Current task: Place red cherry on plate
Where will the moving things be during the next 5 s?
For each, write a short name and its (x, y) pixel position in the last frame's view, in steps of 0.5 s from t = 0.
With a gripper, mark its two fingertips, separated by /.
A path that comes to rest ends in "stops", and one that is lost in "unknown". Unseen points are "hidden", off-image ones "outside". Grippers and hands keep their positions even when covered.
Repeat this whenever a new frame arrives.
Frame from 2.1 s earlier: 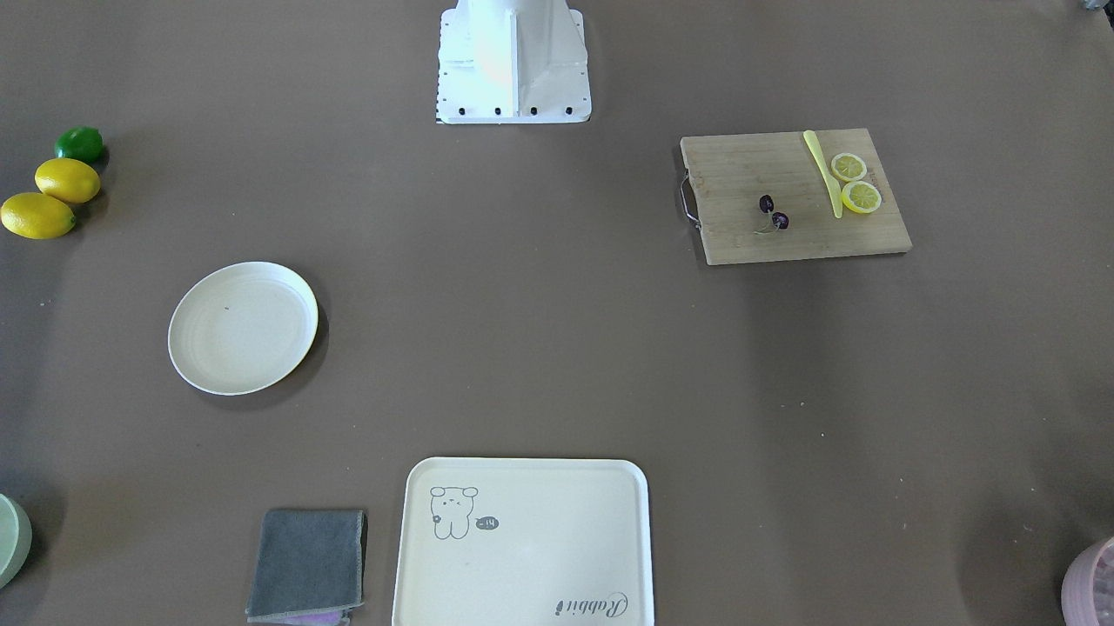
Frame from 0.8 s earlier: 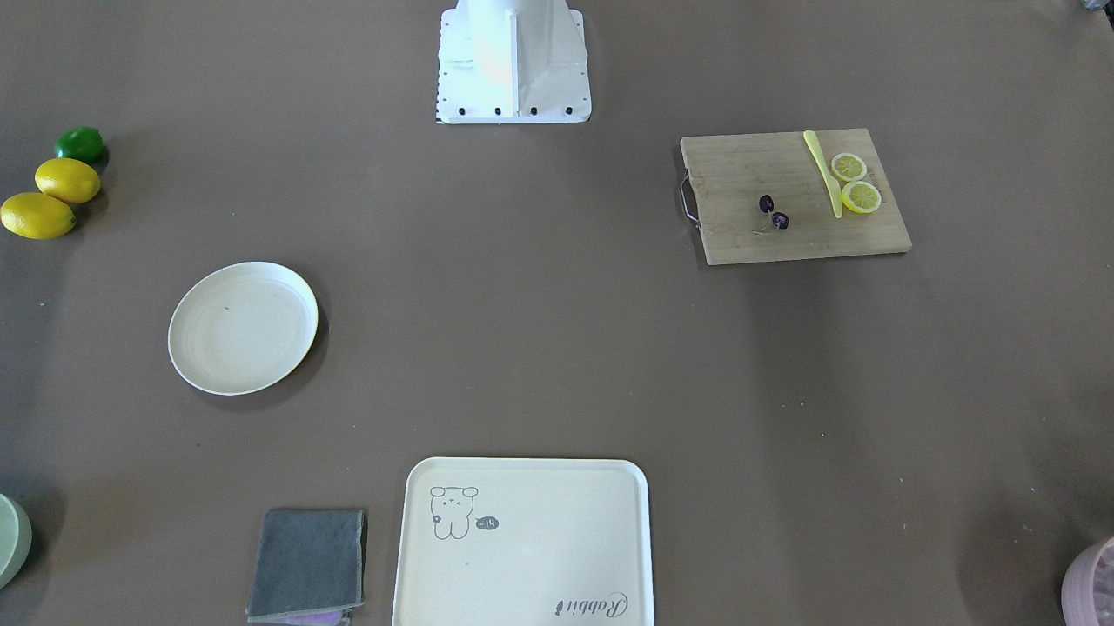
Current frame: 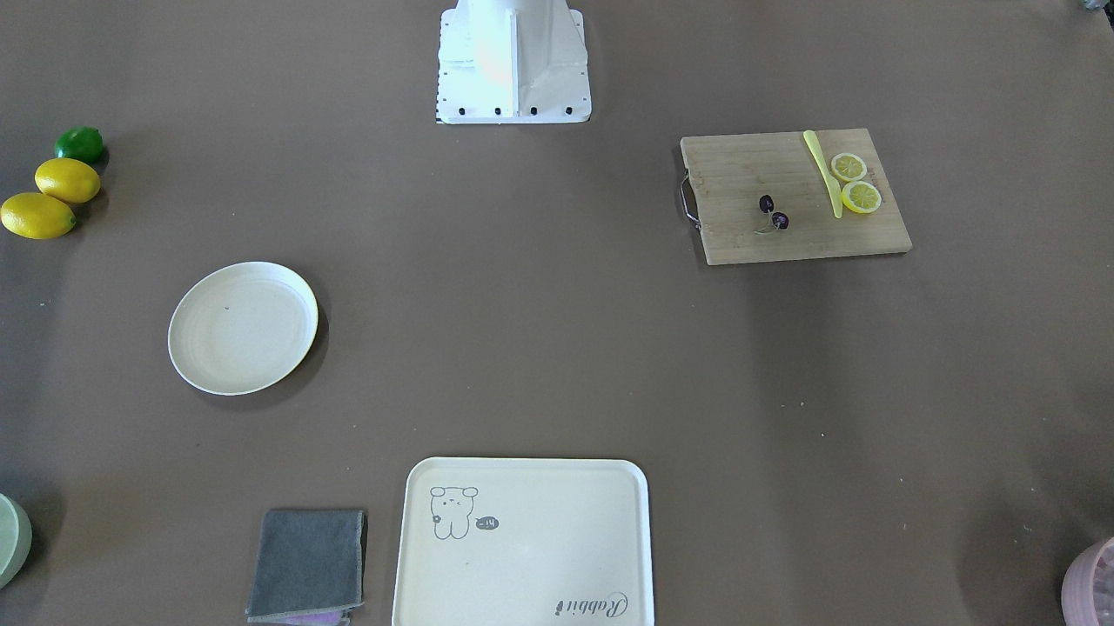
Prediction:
robot's right gripper: outside outside outside outside outside outside outside outside outside outside (68, 355)/outside

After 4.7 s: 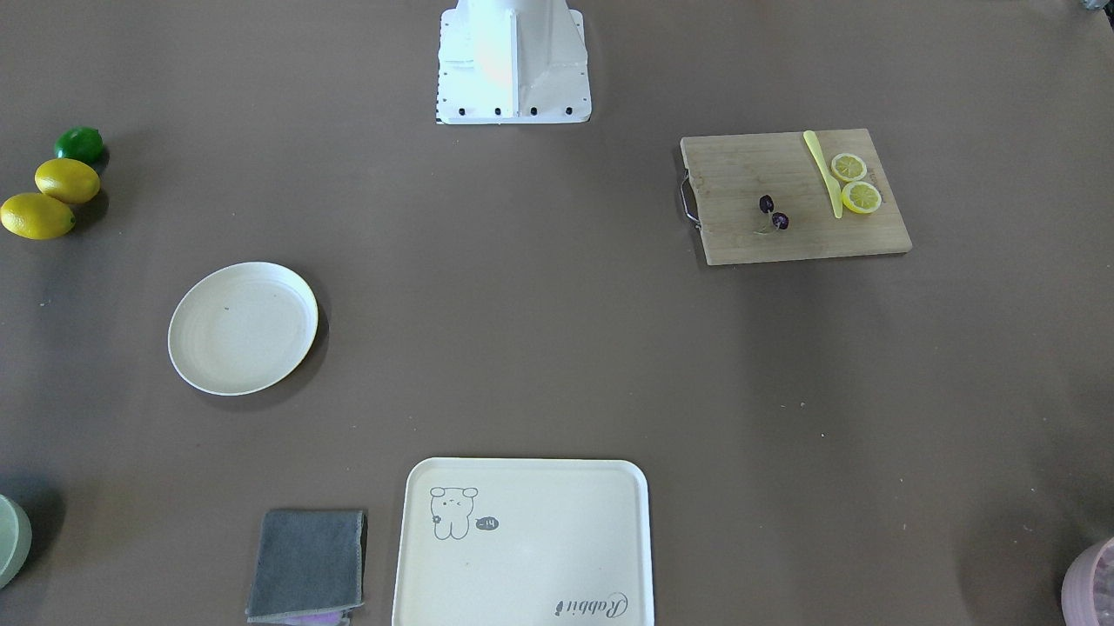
round white plate: (244, 329) (244, 329) (244, 329) (244, 329) (254, 327) (305, 324) (361, 320) (421, 313) (482, 305) (531, 299) (531, 299)
robot's left gripper: outside outside outside outside outside outside outside outside outside (1064, 355)/(999, 338) (871, 325)/(812, 312)
robot's right gripper: outside (113, 354)/(45, 364) (197, 335)/(137, 346) (214, 338)/(162, 347) (202, 346)/(192, 348) (208, 340)/(202, 341) (292, 331)/(289, 332) (420, 315)/(417, 316) (464, 308)/(460, 309) (481, 300)/(457, 307) (467, 307)/(412, 321)

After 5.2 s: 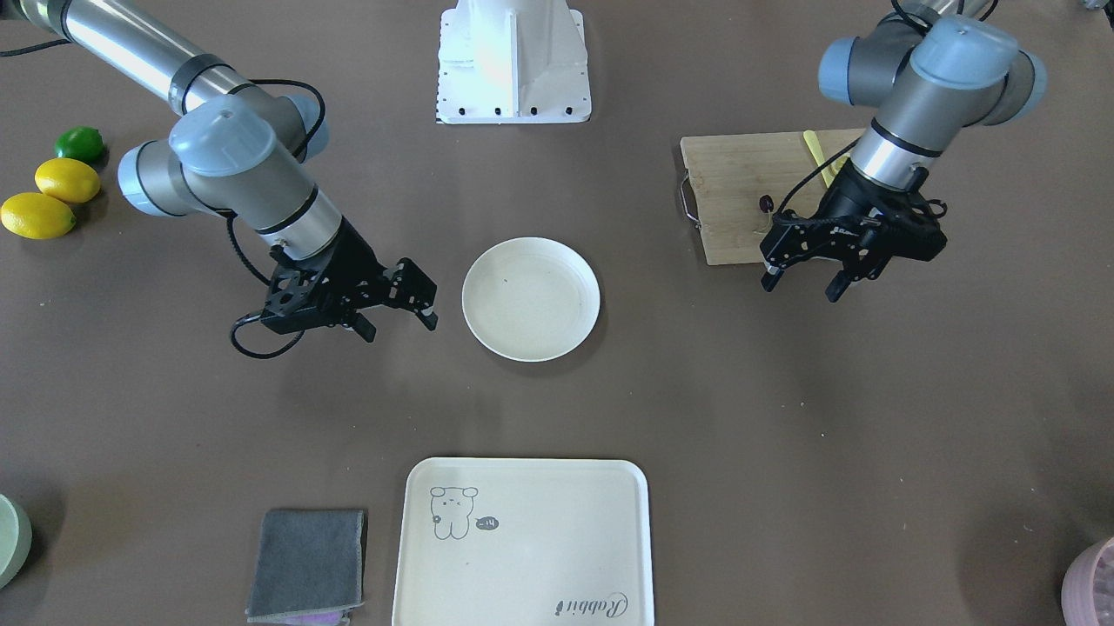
pair of dark red cherries: (773, 214) (773, 214) (773, 214) (773, 214) (773, 214) (773, 215) (775, 217) (776, 219) (757, 245) (685, 260) (597, 269)
robot's left gripper: (828, 300)/(769, 289) (807, 242)/(749, 241) (815, 220)/(760, 222) (798, 210)/(754, 212) (786, 212)/(757, 213) (780, 208)/(753, 209) (774, 207)/(758, 207) (771, 207)/(765, 207) (773, 230)/(767, 230) (659, 263)/(653, 263) (558, 263)/(552, 263)
robot's right gripper: (434, 323)/(377, 336) (334, 357)/(273, 370) (315, 365)/(253, 377) (313, 368)/(252, 380) (311, 368)/(250, 379) (304, 366)/(244, 377) (300, 366)/(240, 377) (297, 366)/(237, 377) (293, 365)/(233, 376) (286, 366)/(226, 376) (277, 368)/(217, 377)

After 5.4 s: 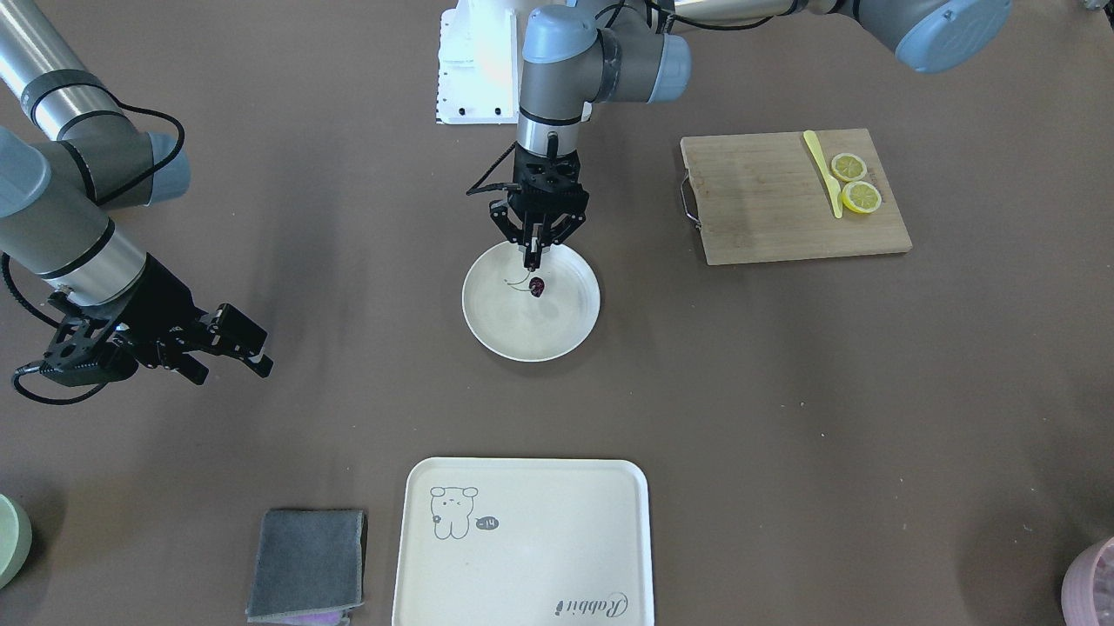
robot's left gripper: (535, 265)/(529, 264) (532, 277)/(526, 276) (571, 292)/(523, 290) (722, 352)/(648, 347) (943, 389)/(858, 392) outside/(1094, 357) outside outside outside outside outside
robot's right gripper: (269, 371)/(208, 380) (261, 373)/(202, 381) (240, 380)/(180, 386) (99, 399)/(25, 406) outside outside outside outside outside outside outside

